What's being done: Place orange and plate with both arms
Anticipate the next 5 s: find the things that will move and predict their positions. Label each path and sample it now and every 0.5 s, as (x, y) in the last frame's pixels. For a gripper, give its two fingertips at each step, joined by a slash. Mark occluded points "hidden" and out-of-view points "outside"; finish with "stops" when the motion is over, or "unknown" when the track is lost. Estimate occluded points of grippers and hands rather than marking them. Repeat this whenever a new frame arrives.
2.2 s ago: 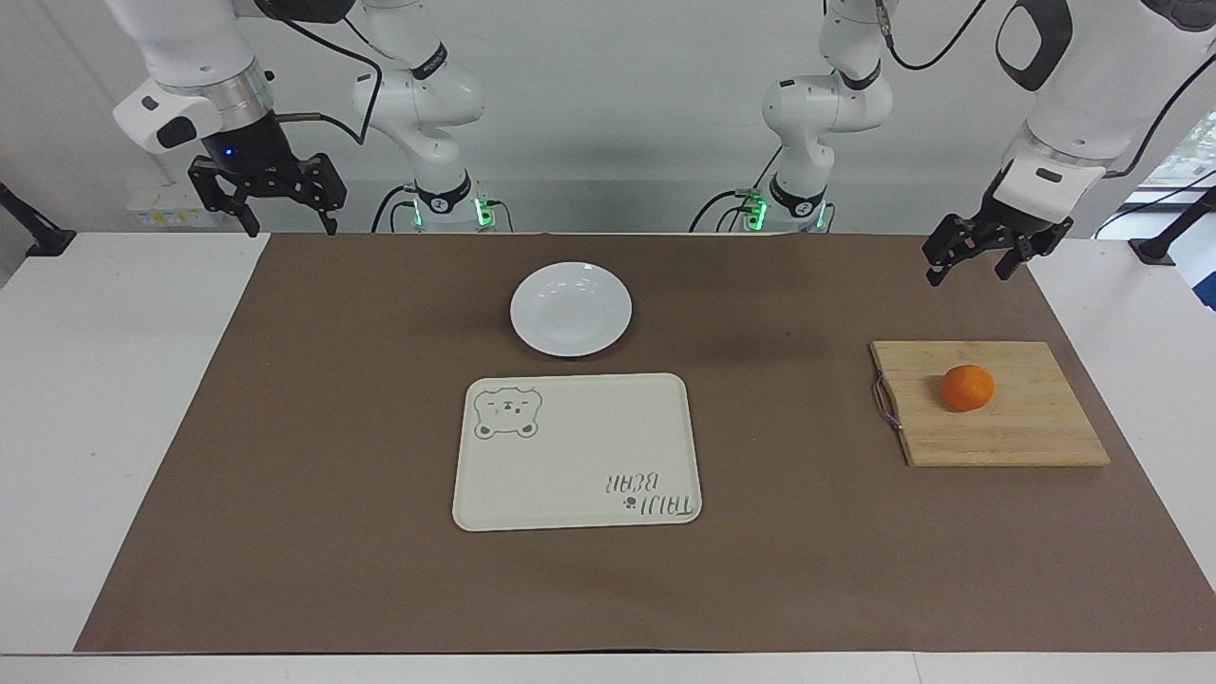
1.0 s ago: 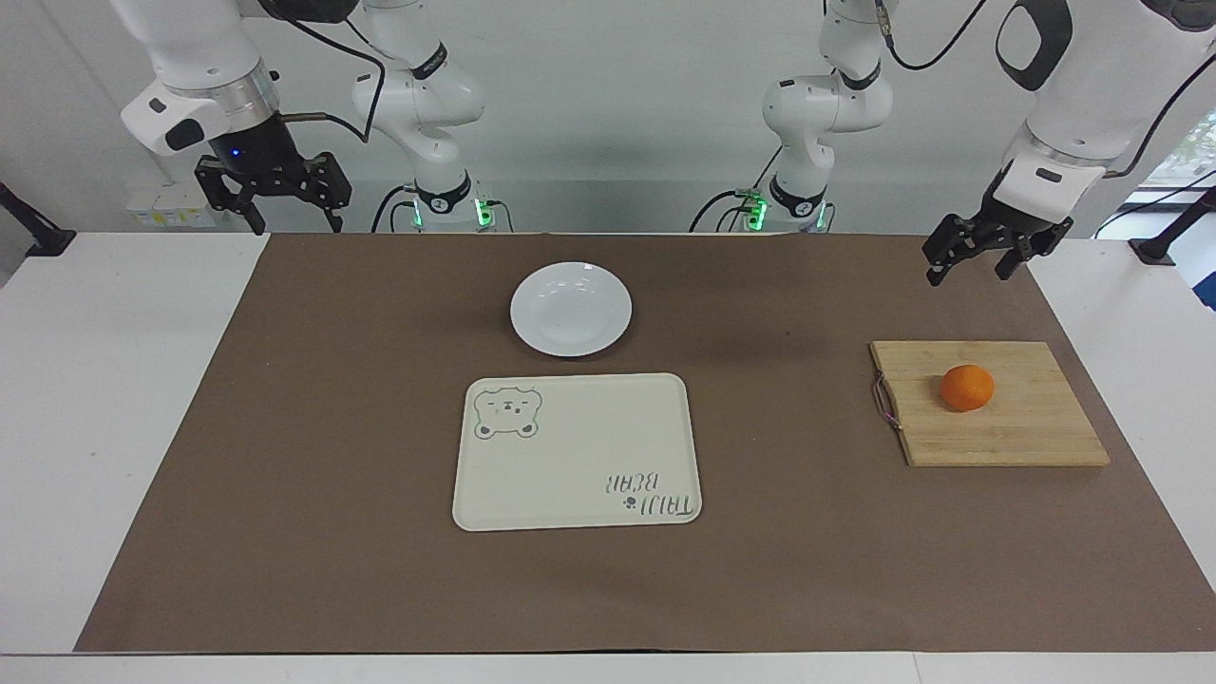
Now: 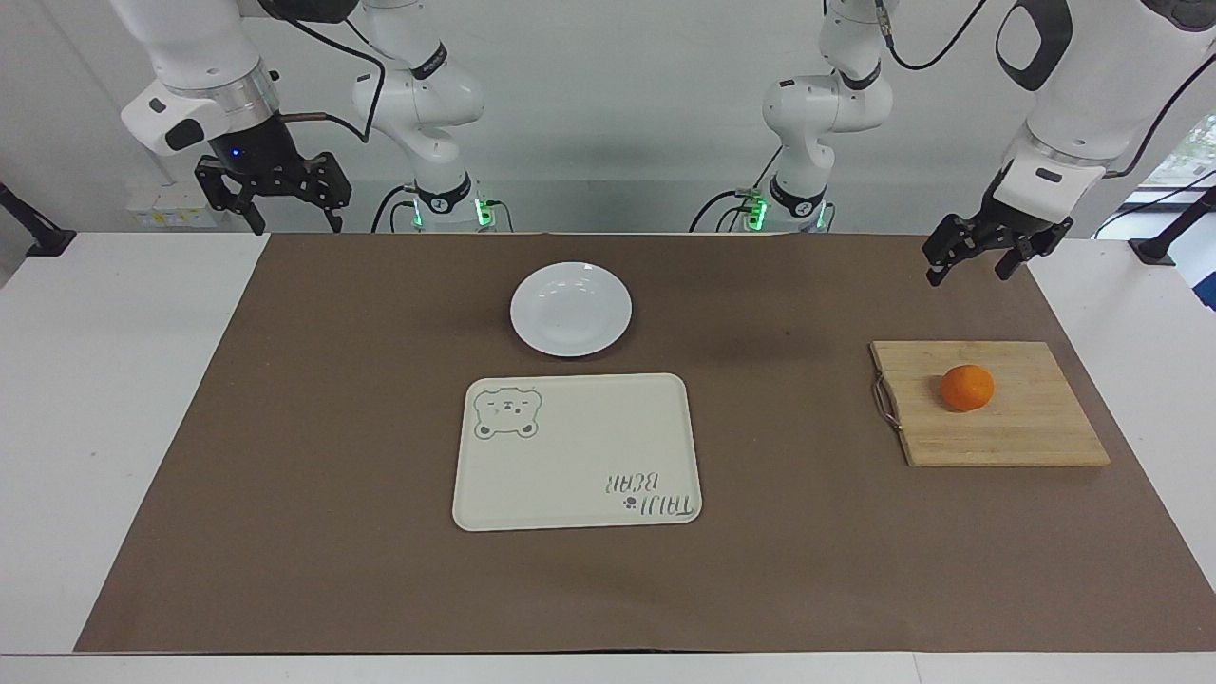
robot's left gripper: (938, 279)/(1002, 272) (938, 279)/(1002, 272) (938, 279)/(1002, 272) (938, 279)/(1002, 272) (938, 279)/(1002, 272) (938, 279)/(1002, 272) (938, 279)/(1002, 272) (938, 279)/(1002, 272) (938, 279)/(1002, 272) (940, 279)/(1004, 273) (968, 318)/(1028, 312)

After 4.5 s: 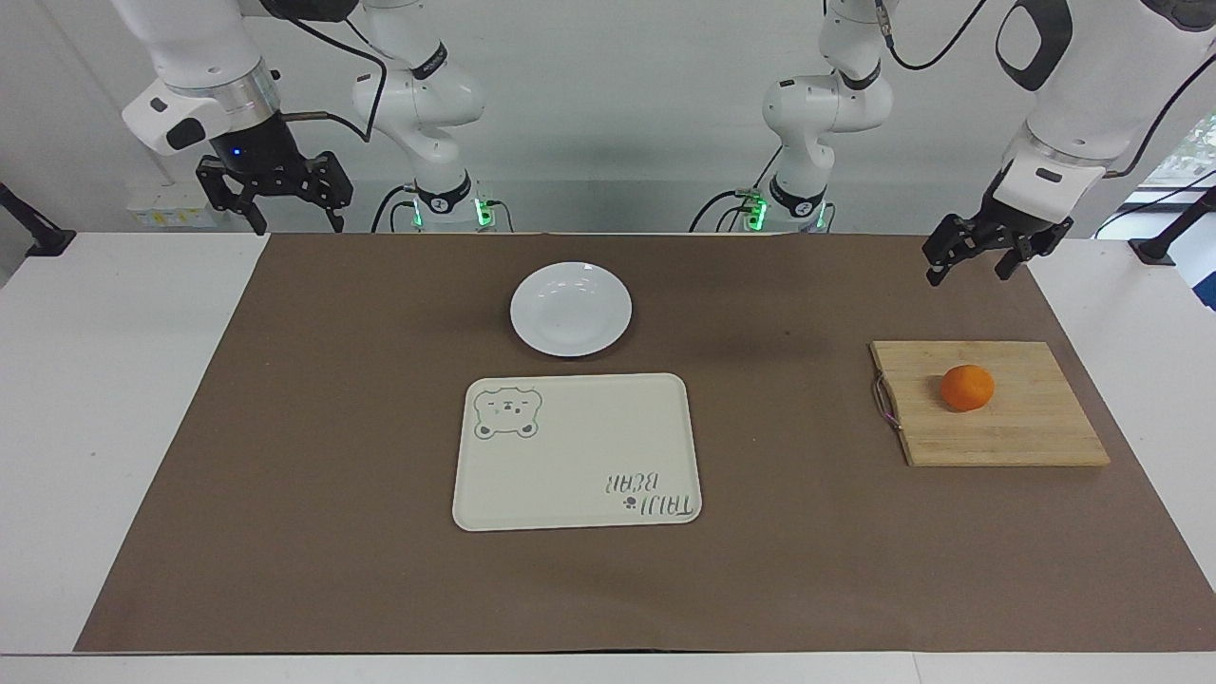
orange: (967, 388) (967, 388) (967, 388) (967, 388) (967, 388) (968, 387) (994, 362) (965, 332) (867, 322) (771, 317) (716, 313)
robot's left gripper: (942, 280)/(1007, 273) (969, 322)/(1030, 316) (983, 356)/(1040, 352) (969, 381)/(1021, 376) (946, 388)/(994, 382) (949, 388)/(988, 383) (983, 367)/(1028, 364) (947, 328)/(994, 322) (849, 320)/(899, 319) (743, 316)/(789, 321) (654, 310)/(694, 320)

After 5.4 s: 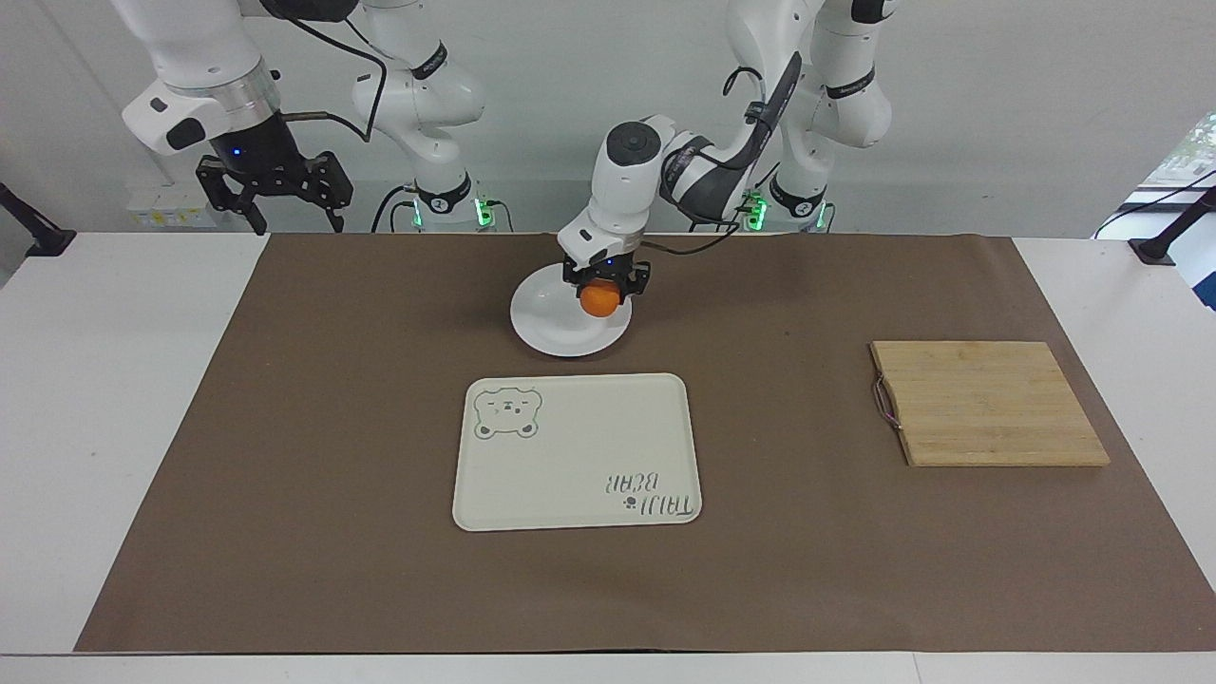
orange: (600, 298) (578, 298) (566, 301) stops
robot's left gripper: (586, 299)/(625, 305) (551, 302)/(588, 304) (562, 303)/(608, 295) (663, 326)/(711, 312) (790, 356)/(841, 349) (881, 347)/(936, 345) (938, 309)/(1001, 305) (914, 262)/(978, 259) stops
robot's right gripper: (264, 228)/(336, 226) (264, 228)/(336, 226) (264, 228)/(336, 226) (264, 228)/(336, 226) (297, 249)/(364, 241) (390, 300)/(439, 285) (463, 329)/(499, 310) (494, 331)/(520, 309) (511, 325)/(534, 306) (522, 320)/(543, 303) (529, 318)/(539, 310)

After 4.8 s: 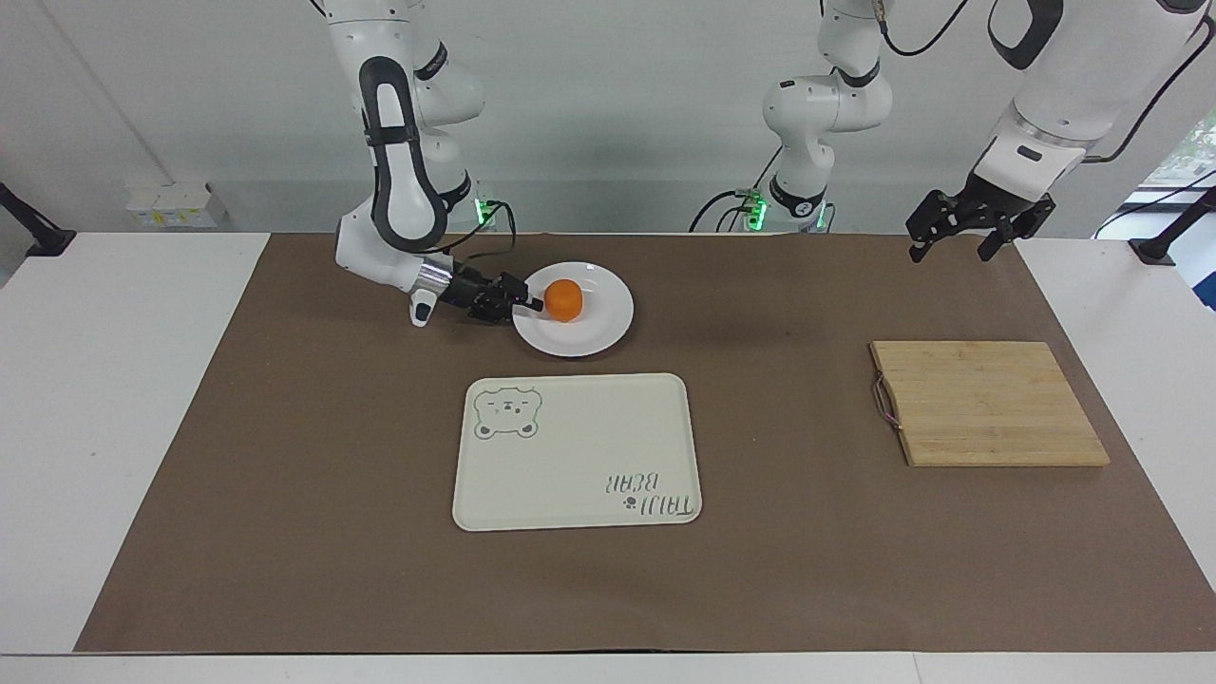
orange: (562, 300) (574, 297) (589, 331) (583, 346) (583, 394) (588, 440) (591, 456) stops
white plate: (574, 310) (581, 308) (579, 314) (578, 328) (579, 373) (583, 417) (583, 433) stops
robot's right gripper: (525, 319)/(541, 307) (534, 315)/(535, 314) (530, 324)/(531, 323) (523, 345)/(524, 343) (523, 400)/(524, 399) (526, 438)/(527, 437) (528, 435)/(529, 434) (521, 436)/(532, 428) (471, 438)/(505, 419) (406, 408)/(453, 405) (350, 360)/(404, 367)

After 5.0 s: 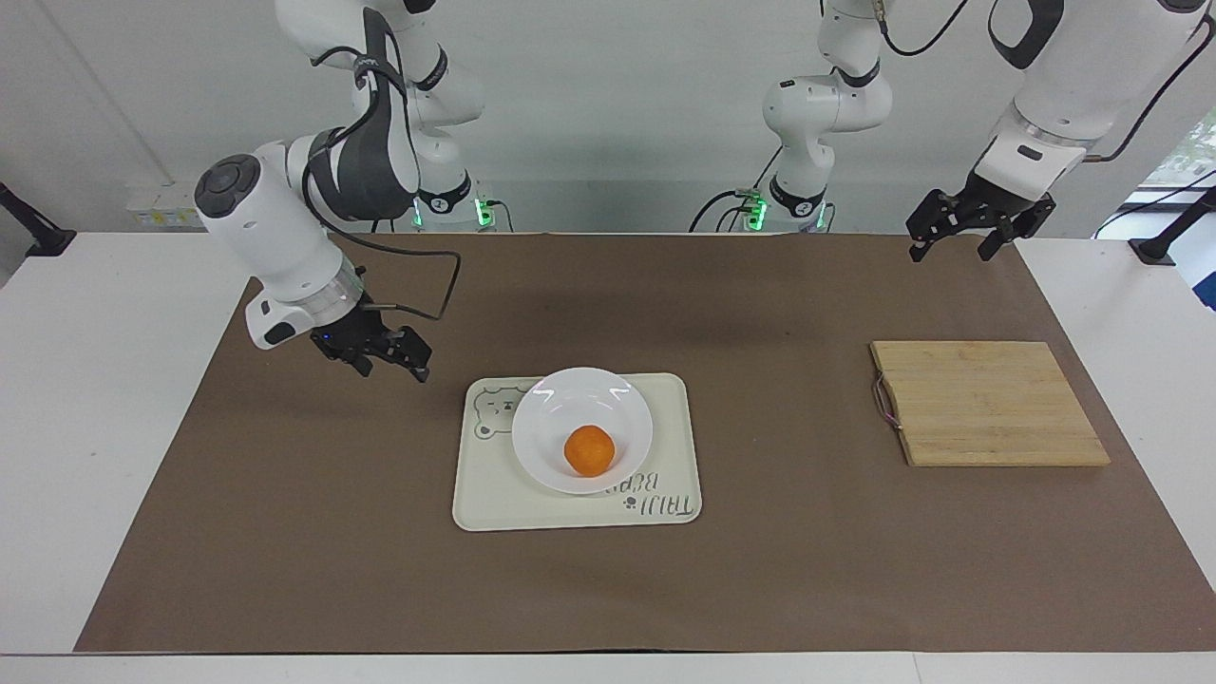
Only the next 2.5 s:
robot's right gripper: (354, 363)/(408, 369) (306, 314)/(362, 322) (289, 261)/(351, 266) (258, 223)/(330, 225) (272, 228)/(343, 230) (281, 227)/(350, 228)

